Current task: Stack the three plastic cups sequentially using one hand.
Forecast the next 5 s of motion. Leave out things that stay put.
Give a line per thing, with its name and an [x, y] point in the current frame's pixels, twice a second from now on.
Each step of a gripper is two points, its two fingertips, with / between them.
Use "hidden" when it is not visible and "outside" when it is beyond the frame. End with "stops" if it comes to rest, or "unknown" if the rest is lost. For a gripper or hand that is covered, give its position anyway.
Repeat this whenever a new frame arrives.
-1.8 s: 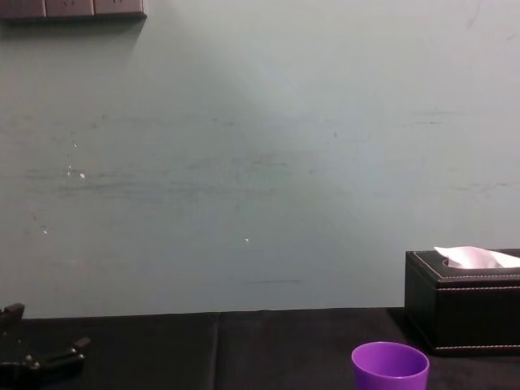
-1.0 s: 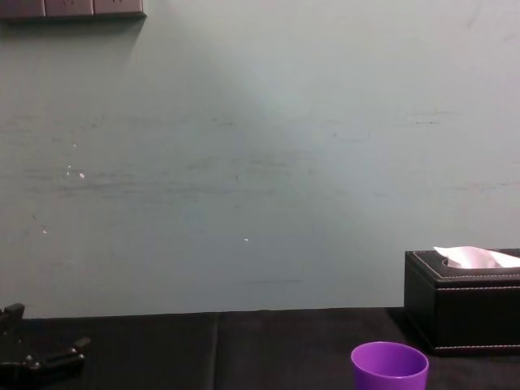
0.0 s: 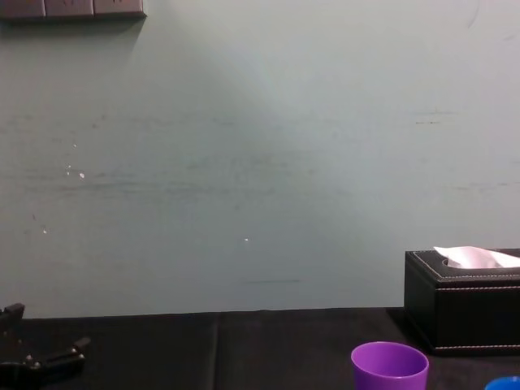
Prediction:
blue plastic cup: [507, 386] [513, 320] [473, 275] [421, 293] [396, 305] [389, 315] [391, 326] [392, 357] [391, 376] stops
right gripper: outside [509, 312]/[518, 288] [443, 258]/[478, 241] [391, 278]/[426, 259] [365, 291]/[400, 271] [359, 301]/[394, 281] [361, 313]/[395, 292] [360, 319]/[403, 293] [357, 320]/[408, 290] [380, 328]/[446, 291] [454, 361]/[500, 332]

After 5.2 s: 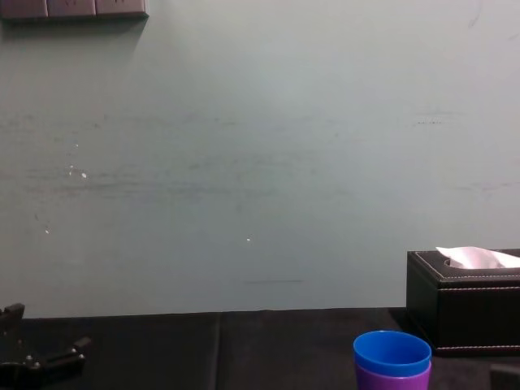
lime green plastic cup: hidden hidden hidden hidden hidden hidden hidden hidden hidden [444, 308] [433, 278]
right gripper: [493, 379]/[518, 358] outside outside outside outside outside outside outside outside [406, 309]/[448, 283] [399, 276]/[437, 255]

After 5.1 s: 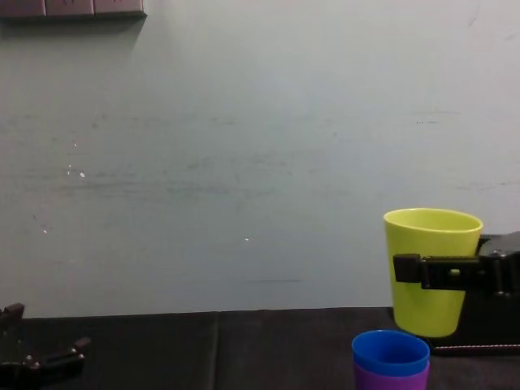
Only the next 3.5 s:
lime green plastic cup: [431, 271] [413, 282] [400, 294] [394, 305] [393, 310] [393, 356] [392, 367] [392, 367]
right gripper: [397, 268]/[435, 249] [382, 280]/[417, 260] [370, 292]/[404, 272] [364, 304]/[398, 283] [362, 307]/[398, 285] [360, 308]/[404, 285] [376, 288]/[423, 266] [470, 257]/[501, 241]

